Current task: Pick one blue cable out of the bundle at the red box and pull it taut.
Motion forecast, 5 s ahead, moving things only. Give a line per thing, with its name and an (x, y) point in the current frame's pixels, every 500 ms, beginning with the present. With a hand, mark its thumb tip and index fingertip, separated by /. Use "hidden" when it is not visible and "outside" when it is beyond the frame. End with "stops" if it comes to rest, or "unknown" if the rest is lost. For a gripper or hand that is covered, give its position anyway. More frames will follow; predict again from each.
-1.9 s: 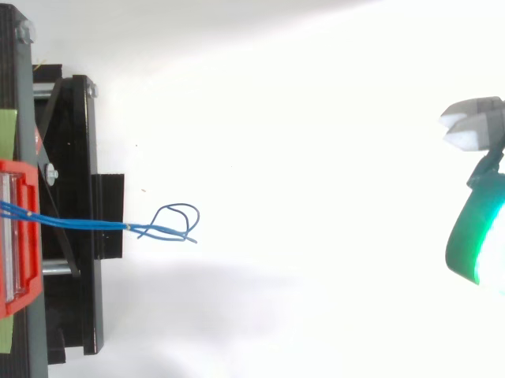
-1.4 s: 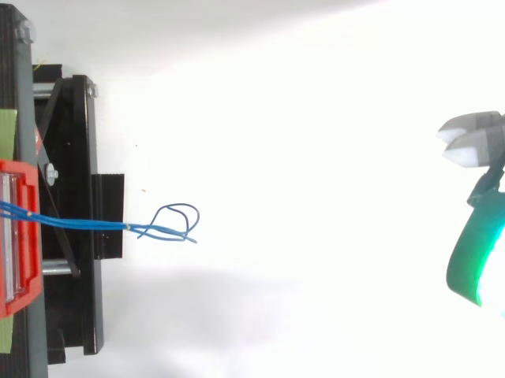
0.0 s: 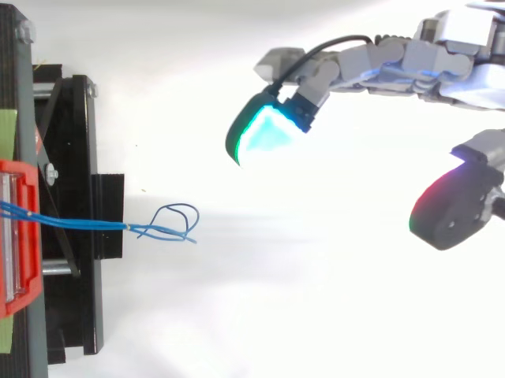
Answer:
blue cable bundle: (114, 225) (114, 225) (114, 225) (114, 225) (117, 225) (122, 206) (122, 187) (121, 190) (121, 195) (121, 206) (121, 205)
robot hand: (415, 233)/(249, 166) (337, 249)/(202, 192) (259, 264)/(154, 218) (181, 280)/(107, 244) (176, 295)/(107, 259) (166, 272)/(116, 243) (159, 236)/(123, 217) (156, 217)/(125, 203) (152, 213)/(125, 203) (153, 237)/(123, 217) (145, 234)/(118, 219)

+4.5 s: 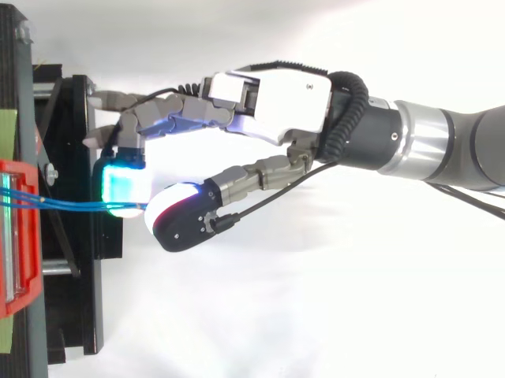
blue cable bundle: (121, 206) (121, 205) (121, 205) (121, 205) (121, 203) (122, 198) (125, 198) (130, 203) (133, 202) (136, 200) (138, 199)
robot hand: (153, 237)/(123, 217) (145, 234)/(118, 219) (138, 231)/(108, 222) (141, 242)/(104, 228) (135, 239)/(109, 232) (133, 232)/(113, 233) (137, 232)/(119, 232) (150, 238)/(137, 231) (155, 235)/(144, 230) (160, 232)/(151, 229) (164, 233)/(155, 229)

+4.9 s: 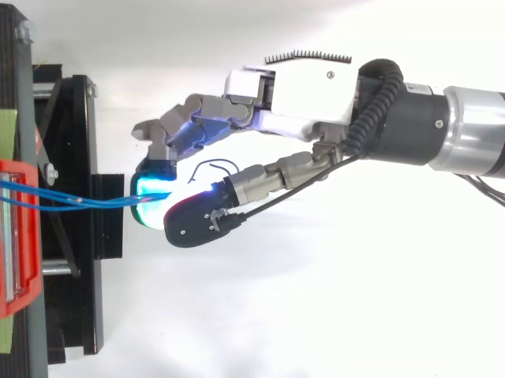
robot hand: (164, 230)/(157, 228) (162, 243)/(148, 229) (159, 248)/(143, 230) (155, 242)/(145, 229) (166, 255)/(146, 229) (154, 238)/(147, 230) (156, 242)/(147, 231) (159, 247)/(145, 231) (152, 240)/(142, 231) (149, 241)/(140, 231) (153, 250)/(137, 231)

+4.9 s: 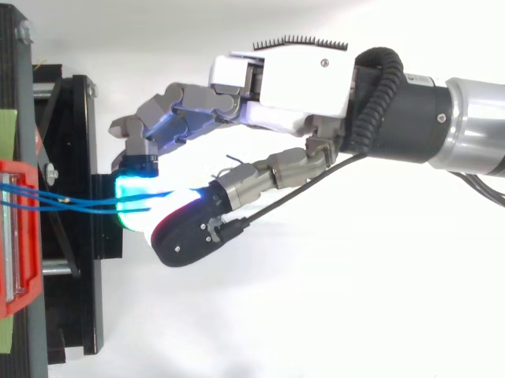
robot hand: (152, 249)/(137, 231) (154, 253)/(137, 231) (156, 257)/(136, 232) (157, 260)/(135, 232) (159, 261)/(134, 231) (161, 262)/(133, 230) (150, 246)/(132, 230) (137, 228)/(130, 232) (141, 240)/(129, 233) (143, 242)/(129, 232) (150, 252)/(130, 232)

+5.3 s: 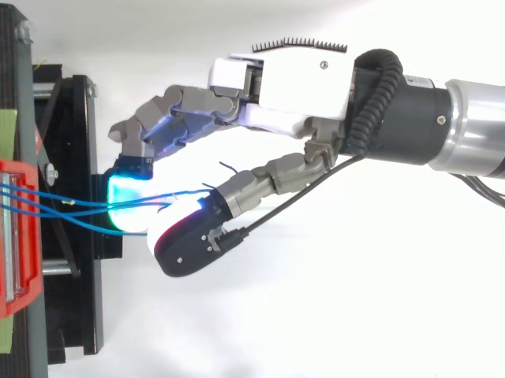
blue cable bundle: (136, 210) (138, 211) (139, 212) (139, 212) (139, 212) (139, 213) (140, 213) (141, 215) stops
robot hand: (155, 261)/(130, 232) (143, 243)/(135, 235) (160, 270)/(137, 235) (157, 268)/(135, 236) (155, 267)/(134, 237) (152, 265)/(134, 238) (148, 261)/(135, 239) (166, 280)/(137, 239) (148, 262)/(135, 240) (146, 262)/(137, 242) (144, 254)/(139, 244)

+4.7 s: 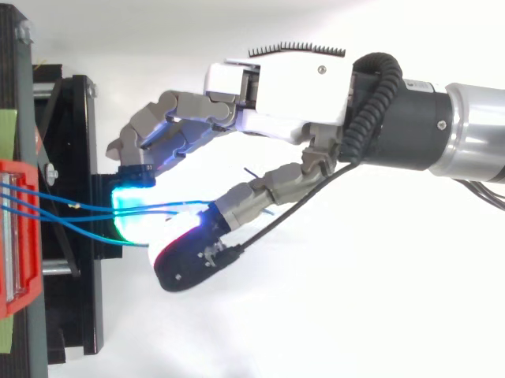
robot hand: (155, 276)/(137, 243) (136, 239)/(140, 244) (137, 253)/(141, 245) (136, 250)/(141, 244) (135, 247)/(141, 243) (134, 244)/(141, 243) (155, 275)/(140, 244) (145, 261)/(140, 244) (136, 243)/(140, 238) (149, 261)/(134, 234) (152, 265)/(124, 231)

